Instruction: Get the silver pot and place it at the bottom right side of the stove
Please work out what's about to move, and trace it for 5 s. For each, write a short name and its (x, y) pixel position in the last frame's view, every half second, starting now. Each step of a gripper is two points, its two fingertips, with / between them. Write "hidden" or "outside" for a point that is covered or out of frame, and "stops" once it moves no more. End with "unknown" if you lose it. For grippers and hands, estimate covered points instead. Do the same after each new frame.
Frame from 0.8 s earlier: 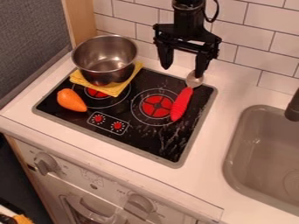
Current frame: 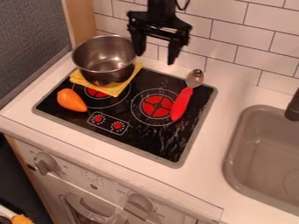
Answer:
silver pot: (105, 60) (105, 60) (106, 60) (106, 60) (106, 60) (106, 60) (107, 60) (111, 60) (125, 62) (149, 100) (137, 135)
black robot gripper: (139, 56)/(171, 65) (122, 55)/(149, 63) (129, 70)/(143, 76) (139, 43)/(146, 45) (144, 49)/(154, 52) (132, 57)/(154, 64) (130, 66)/(148, 73) (135, 69)/(144, 72) (151, 70)/(156, 72) (179, 109)/(184, 112) (171, 148)/(176, 151)

